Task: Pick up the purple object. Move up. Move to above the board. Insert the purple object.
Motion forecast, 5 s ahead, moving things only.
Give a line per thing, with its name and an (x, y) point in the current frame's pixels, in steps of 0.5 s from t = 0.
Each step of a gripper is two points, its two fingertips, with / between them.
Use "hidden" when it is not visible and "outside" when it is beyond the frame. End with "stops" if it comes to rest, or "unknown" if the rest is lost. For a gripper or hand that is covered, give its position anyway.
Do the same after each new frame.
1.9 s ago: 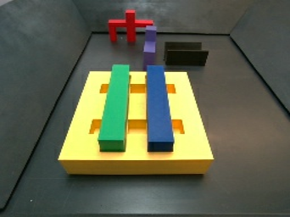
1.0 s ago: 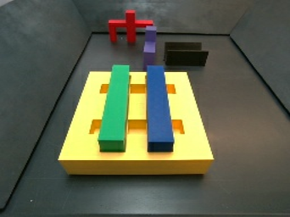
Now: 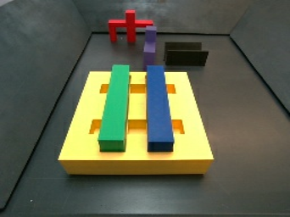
purple three-legged block: (150, 48) (150, 48) (150, 48) (150, 48) (150, 48) (150, 46) (149, 45) (148, 44) (149, 39) (151, 15) (153, 6)
robot gripper: outside (160, 8)/(158, 0) (154, 23)/(152, 11) (154, 35)/(153, 23) (152, 38)/(151, 30) (151, 38)/(151, 33) (150, 36)/(150, 30) (149, 36)/(149, 30) (149, 29)/(150, 24) (151, 6)/(151, 1) outside

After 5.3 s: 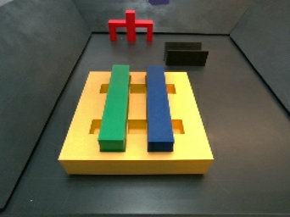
purple three-legged block: (155, 0) (152, 0) (145, 0) (140, 0) (137, 4) (126, 27) (126, 61) (127, 67) (131, 76) (142, 90) (138, 91)
robot gripper: outside outside outside outside outside outside (144, 43)/(110, 41) (144, 51)/(111, 49) (148, 62)/(116, 60) (159, 77)/(127, 77) (154, 80)/(124, 79)

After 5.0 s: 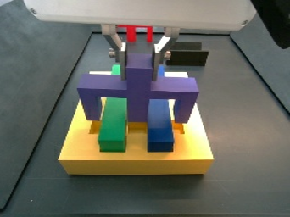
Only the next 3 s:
purple three-legged block: (138, 91) (137, 95) (137, 100) (137, 104) (138, 109) (138, 114) (139, 115)
robot gripper: (154, 80)/(124, 79) (153, 85)/(124, 84) (153, 90)/(123, 89) (152, 94)/(123, 93) (153, 100)/(125, 99) (153, 106)/(127, 105) (153, 107)/(127, 106)

